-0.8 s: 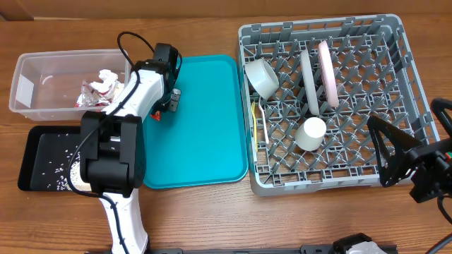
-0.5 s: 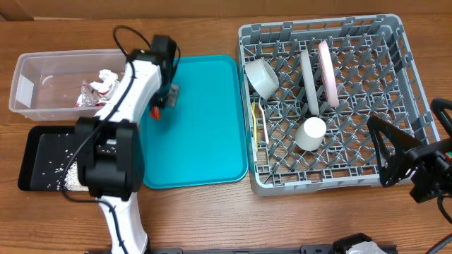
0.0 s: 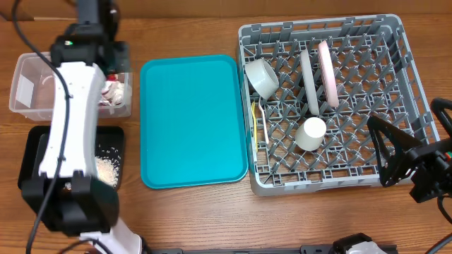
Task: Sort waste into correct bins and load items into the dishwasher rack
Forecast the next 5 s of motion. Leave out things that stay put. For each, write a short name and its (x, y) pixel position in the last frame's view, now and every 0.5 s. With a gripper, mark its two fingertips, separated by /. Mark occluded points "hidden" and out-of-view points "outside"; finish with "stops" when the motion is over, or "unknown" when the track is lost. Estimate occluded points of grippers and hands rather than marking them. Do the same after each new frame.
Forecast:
red foil wrapper: (111, 75) (85, 95) stops
robot's left gripper: (106, 64)/(106, 64) (67, 87)/(99, 78) (45, 63)/(78, 53) (33, 124)/(91, 110) (35, 123)/(93, 110) stops
robot's right gripper: (370, 120)/(431, 102) (370, 120)/(431, 102) (370, 120)/(431, 102) (370, 120)/(431, 102) (370, 120)/(431, 102) (395, 79)/outside (354, 117)/(404, 114) (332, 146)/(367, 148) (317, 145)/(349, 142) stops

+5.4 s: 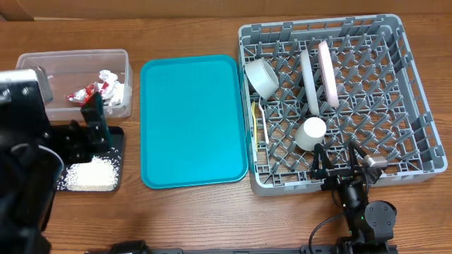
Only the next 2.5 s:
robot's left gripper: (37, 102)/(99, 96) (79, 147)/(133, 151) (111, 150)/(155, 156) (124, 147)/(162, 152) stops

